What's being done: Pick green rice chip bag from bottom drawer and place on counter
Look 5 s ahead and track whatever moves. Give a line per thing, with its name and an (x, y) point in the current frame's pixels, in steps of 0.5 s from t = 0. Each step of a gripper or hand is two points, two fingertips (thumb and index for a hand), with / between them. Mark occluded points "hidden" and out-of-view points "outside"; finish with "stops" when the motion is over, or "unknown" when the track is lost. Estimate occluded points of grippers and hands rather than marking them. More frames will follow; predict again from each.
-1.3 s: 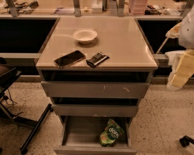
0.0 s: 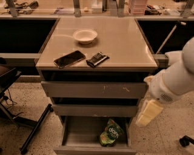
black smartphone: (70, 59) (70, 59) (70, 59) (70, 59) (70, 59) (70, 59) (70, 59) (24, 70) hidden hidden hidden
robot gripper with yellow fingers: (139, 124)/(145, 80) (132, 128)/(141, 89) (127, 132)/(137, 95) (117, 142)/(127, 105) (101, 152)/(111, 124) (92, 154)/(101, 136) (90, 154)/(99, 138) (89, 145)/(99, 129) (91, 135)/(103, 122) (94, 128)/(107, 119) (94, 131)/(109, 124)
human hand: outside outside outside outside outside outside (56, 76)/(59, 65) (24, 80)/(30, 72) outside outside outside

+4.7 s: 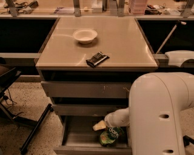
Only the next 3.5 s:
robot gripper with yellow fingers: (94, 128)/(108, 120) (95, 135)/(109, 128) (97, 145)/(111, 138) (98, 147)/(112, 140) (99, 149)/(112, 143) (99, 150)/(112, 145) (98, 149)/(111, 144) (97, 149)/(110, 144)

